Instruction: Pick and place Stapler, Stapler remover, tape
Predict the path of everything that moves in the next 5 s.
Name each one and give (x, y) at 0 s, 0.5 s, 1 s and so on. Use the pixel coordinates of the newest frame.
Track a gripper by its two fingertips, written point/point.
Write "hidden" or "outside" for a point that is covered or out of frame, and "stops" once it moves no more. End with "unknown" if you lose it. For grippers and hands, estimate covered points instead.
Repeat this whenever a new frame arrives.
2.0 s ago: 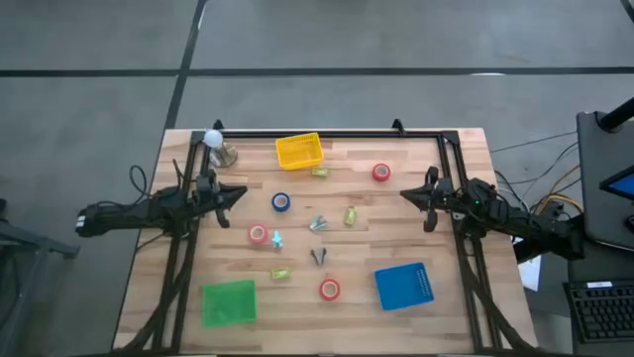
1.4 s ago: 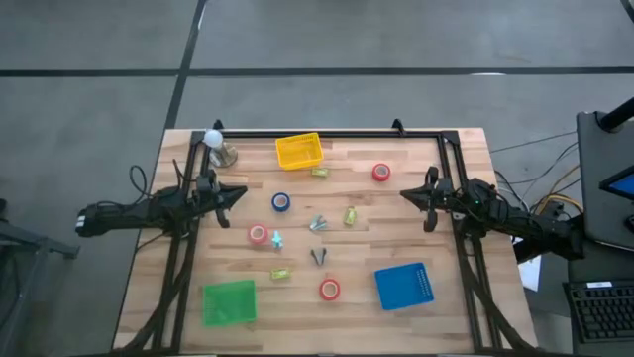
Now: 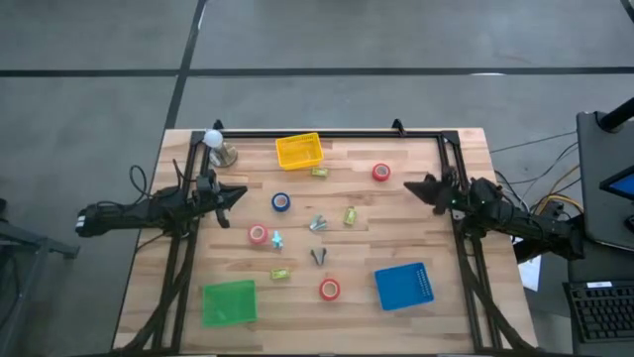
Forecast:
red tape roll: (381, 173) (381, 173) (381, 173) (381, 173) (381, 173) (379, 173) (381, 182) (384, 204) (405, 259) hidden hidden
robot's left gripper: (247, 189)/(248, 191) (244, 180)/(244, 182) (226, 158)/(226, 158) (226, 158)/(226, 158) (223, 155)/(222, 155) (222, 154)/(222, 154) (222, 154)/(222, 154) (222, 154)/(221, 154) (223, 154)/(223, 154) (238, 164)/(238, 164) (244, 172)/(243, 171)
robot's right gripper: (403, 183)/(403, 183) (404, 171)/(404, 171) (376, 178)/(380, 179) (377, 163)/(390, 164) (379, 168)/(390, 166) (381, 174)/(387, 172) (386, 171)/(387, 170) (390, 203)/(391, 202) (412, 255)/(414, 254) (417, 279)/(418, 278) (419, 286)/(421, 285)

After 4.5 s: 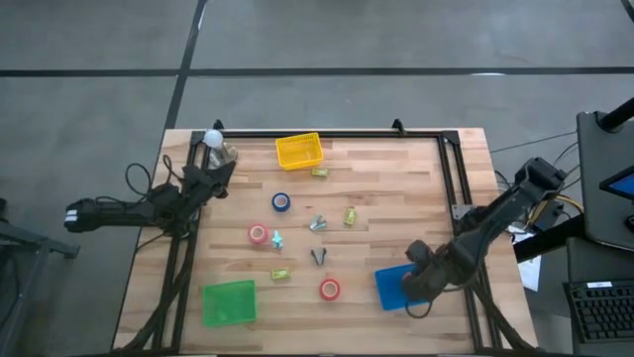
robot's left gripper: (238, 164)/(238, 164) (244, 172)/(243, 171) stops
robot's right gripper: (417, 279)/(418, 278) (419, 286)/(421, 285) (421, 285)/(429, 280) (380, 285)/(389, 279) (336, 274)/(345, 265) (328, 286)/(337, 274) (333, 285)/(340, 274) (330, 284)/(335, 276) (340, 276)/(341, 274) (375, 257)/(376, 255) (416, 274)/(418, 273)

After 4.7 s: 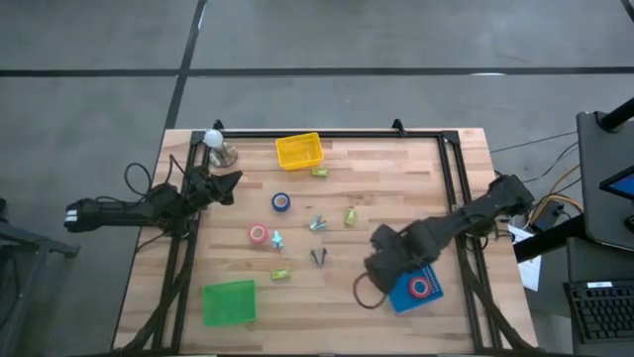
pink tape roll: (259, 234) (259, 234) (259, 234) (259, 234) (259, 234) (259, 234) (259, 234) (259, 234) (258, 235) (268, 228) (285, 210)
robot's left gripper: (245, 174)/(245, 174) (245, 174)/(244, 173) (245, 174)/(244, 173) (245, 174)/(244, 173) (246, 177)/(246, 176) (243, 203)/(248, 205) (246, 212)/(253, 220) (245, 223)/(252, 231) (252, 226)/(257, 233) (266, 223)/(268, 225) (290, 197)/(290, 199)
robot's right gripper: (395, 262)/(396, 261) (421, 277)/(423, 276) (425, 280)/(427, 279) (427, 283)/(432, 280) (418, 283)/(427, 277) (402, 260)/(411, 255) (399, 256)/(407, 251) (397, 255)/(405, 251) (395, 253)/(403, 250) (356, 253)/(362, 250) (328, 235)/(337, 232)

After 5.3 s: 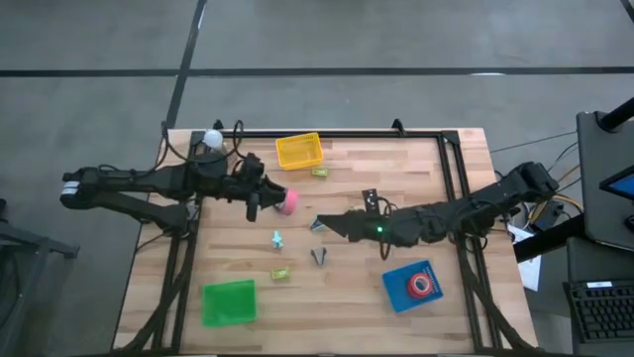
pink tape roll: (287, 202) (290, 199) (289, 198) (289, 198) (292, 207) (295, 216) (298, 225) hidden hidden hidden hidden
robot's left gripper: (291, 193)/(291, 195) (295, 191)/(295, 193) (295, 191)/(294, 193) (295, 191)/(295, 193) (295, 191)/(295, 193) (293, 188)/(291, 193) (267, 180)/(263, 188) (272, 182)/(268, 189) (281, 186)/(278, 193) stops
robot's right gripper: (316, 216)/(321, 216) (297, 203)/(297, 205) (297, 194)/(293, 195) (289, 197)/(287, 197) (286, 197)/(286, 196) (287, 198)/(286, 197) (296, 229)/(295, 227) (358, 288)/(372, 281) (387, 297)/(404, 290) (392, 296)/(410, 289) (392, 298)/(411, 289)

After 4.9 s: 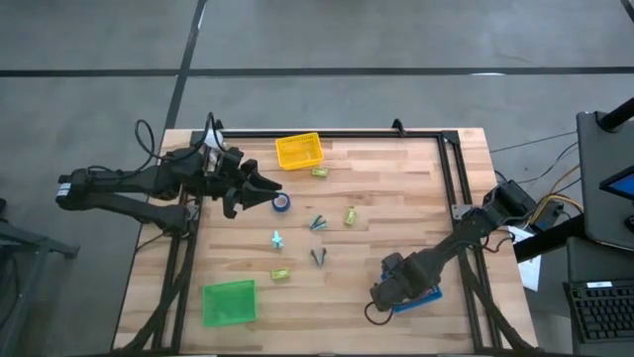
blue tape roll: (280, 202) (280, 202) (280, 202) (280, 202) (280, 202) (281, 203) (284, 204) (277, 201) (270, 198) (273, 194) (283, 189)
robot's left gripper: (280, 186)/(277, 193) (280, 186)/(277, 193) (277, 192)/(281, 197) (274, 185)/(280, 192) (272, 193)/(278, 199) (276, 197)/(278, 199) (285, 191)/(286, 192) (274, 182)/(274, 184) (264, 185)/(264, 187) (279, 183)/(278, 185) (284, 178)/(284, 181)
robot's right gripper: (393, 298)/(411, 290) (389, 300)/(410, 289) (366, 294)/(386, 282) (344, 273)/(364, 262) (341, 271)/(362, 260) (340, 267)/(361, 257) (324, 265)/(343, 255) (298, 236)/(312, 232) (283, 207)/(290, 209) (281, 195)/(286, 200) (282, 187)/(284, 194)

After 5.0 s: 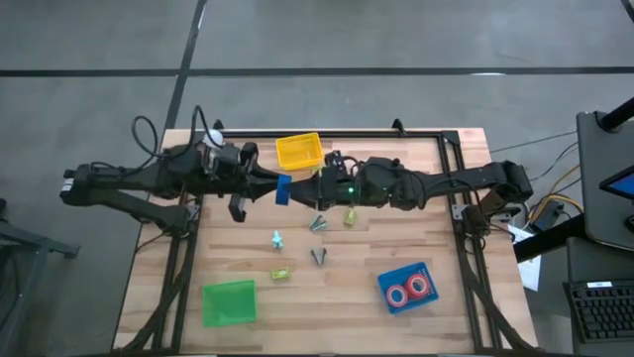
blue tape roll: (283, 189) (286, 192) (286, 192) (286, 197) (302, 251) (343, 279) (389, 297) (392, 296) stops
robot's left gripper: (284, 178)/(284, 181) (286, 179)/(286, 182) (286, 177)/(285, 183) (277, 175)/(275, 187) (273, 177)/(270, 189) (280, 180)/(277, 191) (281, 179)/(278, 190) (281, 180)/(278, 190) (281, 180)/(278, 190) (281, 187)/(280, 197) (262, 208)/(267, 216)
robot's right gripper: (282, 187)/(284, 194) (282, 187)/(284, 192) (282, 187)/(283, 190) (282, 193)/(283, 195) (294, 252)/(297, 252) (337, 291)/(350, 283) (378, 305)/(392, 294) (390, 299)/(404, 288) (388, 300)/(405, 288) (373, 300)/(392, 286) (338, 265)/(358, 258)

